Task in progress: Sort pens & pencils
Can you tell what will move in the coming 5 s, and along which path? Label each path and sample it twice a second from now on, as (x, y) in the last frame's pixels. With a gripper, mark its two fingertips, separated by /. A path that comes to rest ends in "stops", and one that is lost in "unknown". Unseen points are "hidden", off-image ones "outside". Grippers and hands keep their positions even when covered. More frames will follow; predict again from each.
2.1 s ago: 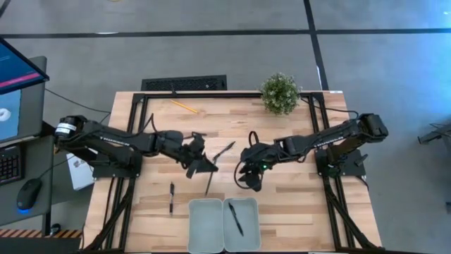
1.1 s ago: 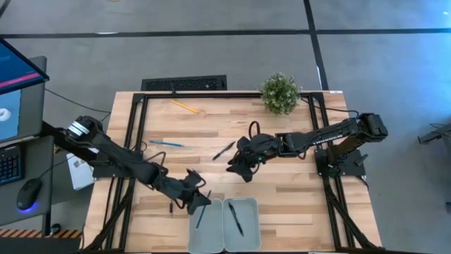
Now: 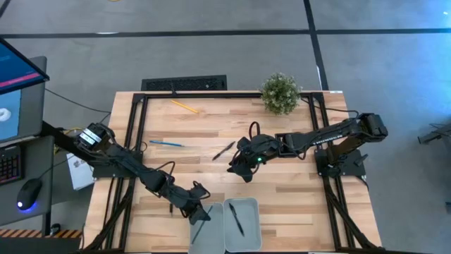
dark green pencil: (202, 225) (203, 219) (200, 221) (199, 221) (200, 221) (202, 221) (207, 224) (213, 227) stops
robot's left gripper: (211, 219)/(211, 219) (211, 212)/(212, 213) (209, 215)/(209, 215) (208, 215)/(208, 215) (209, 215)/(209, 215) (209, 214)/(210, 215) (210, 213)/(211, 216) (214, 205)/(215, 208) (213, 164)/(214, 167) (205, 150)/(206, 153) (203, 137)/(205, 141)
robot's right gripper: (228, 171)/(229, 164) (228, 171)/(229, 164) (228, 171)/(229, 164) (228, 171)/(229, 164) (228, 171)/(229, 164) (228, 171)/(229, 164) (228, 171)/(229, 164) (228, 171)/(230, 164) (229, 171)/(230, 164) (228, 160)/(230, 153) (228, 153)/(228, 145)

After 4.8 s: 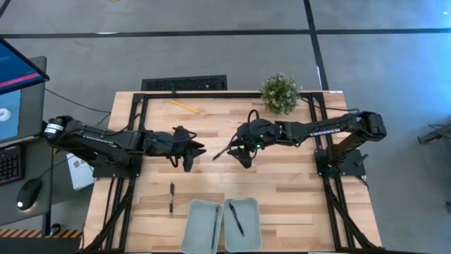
robot's left gripper: (205, 146)/(206, 150) (200, 127)/(203, 131) (200, 123)/(202, 126) (197, 119)/(200, 122) (197, 119)/(200, 122) (196, 124)/(198, 127) (191, 129)/(193, 132) stops
robot's right gripper: (227, 154)/(229, 146) (230, 154)/(229, 144) (233, 149)/(234, 141) (233, 149)/(234, 140) (232, 148)/(235, 141) (228, 151)/(230, 144) (224, 154)/(224, 145) (224, 149)/(224, 141) (219, 147)/(219, 138) (222, 153)/(221, 145) (226, 154)/(224, 146)

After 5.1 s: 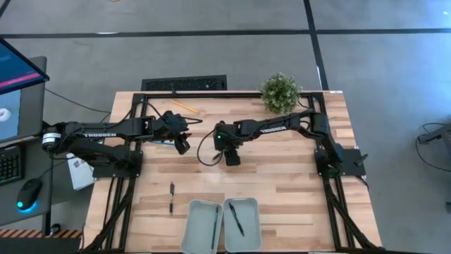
robot's left gripper: (189, 129)/(192, 133) (189, 129)/(192, 133) (189, 129)/(192, 133) (189, 129)/(192, 133) (189, 130)/(191, 134) (180, 130)/(183, 133) (179, 130)/(182, 134) (178, 130)/(181, 134) (178, 134)/(180, 137) stops
robot's right gripper: (225, 155)/(224, 147) (227, 155)/(226, 148) (227, 155)/(227, 152) (227, 155)/(227, 152) (220, 150)/(220, 147) (228, 154)/(227, 151) (240, 181)/(238, 179) (247, 202)/(245, 199) (237, 220)/(235, 217) (239, 218)/(236, 215) (243, 218)/(240, 216)

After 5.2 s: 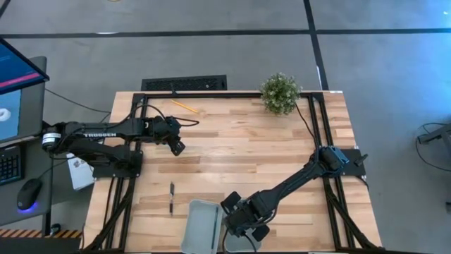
robot's left gripper: (178, 134)/(180, 137) (178, 134)/(180, 137) (178, 134)/(180, 137) (178, 134)/(180, 137) (177, 132)/(180, 135) (173, 134)/(176, 137) (171, 132)/(177, 139) (173, 137)/(176, 146) (172, 136)/(173, 145) (172, 141)/(172, 150) (173, 144)/(172, 150)
robot's right gripper: (242, 221)/(240, 218) (243, 221)/(241, 219) (245, 221)/(241, 216) (240, 214)/(236, 206) (231, 183)/(230, 174) (240, 153)/(240, 144) (249, 143)/(250, 136) (243, 136)/(244, 129) (240, 138)/(242, 131) stops

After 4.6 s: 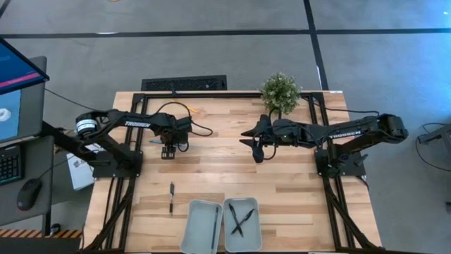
blue pencil: (167, 143) (167, 143) (167, 144) (167, 144) (167, 146) (166, 146) (176, 143) (195, 152) (199, 177) (199, 200) hidden
robot's left gripper: (172, 142)/(172, 151) (173, 144)/(172, 149) (173, 145)/(172, 149) (173, 145)/(172, 148) (173, 146)/(172, 147) (172, 146)/(172, 147) (181, 141)/(181, 141) (203, 151)/(203, 152) (204, 183)/(203, 184) (204, 211)/(203, 211) (205, 225)/(204, 226)
robot's right gripper: (239, 141)/(241, 134) (239, 141)/(241, 134) (239, 141)/(241, 134) (239, 141)/(241, 134) (239, 141)/(241, 134) (239, 141)/(241, 134) (240, 141)/(241, 134) (240, 142)/(242, 135) (240, 146)/(242, 139) (239, 148)/(241, 142) (240, 153)/(241, 148)

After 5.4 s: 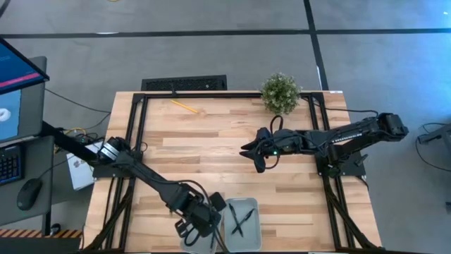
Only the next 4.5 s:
dark green pencil: (214, 228) (213, 225) hidden hidden hidden hidden hidden hidden (211, 214) (211, 214)
gray tray: (202, 227) (200, 224) (197, 215) stops
robot's left gripper: (208, 222)/(208, 222) (206, 219)/(206, 219) (201, 215)/(200, 215) (201, 214)/(200, 214) (201, 218)/(201, 219) (205, 215)/(202, 217) (212, 225)/(210, 229) (218, 223)/(215, 227) (228, 200)/(225, 204) (237, 176)/(235, 180)

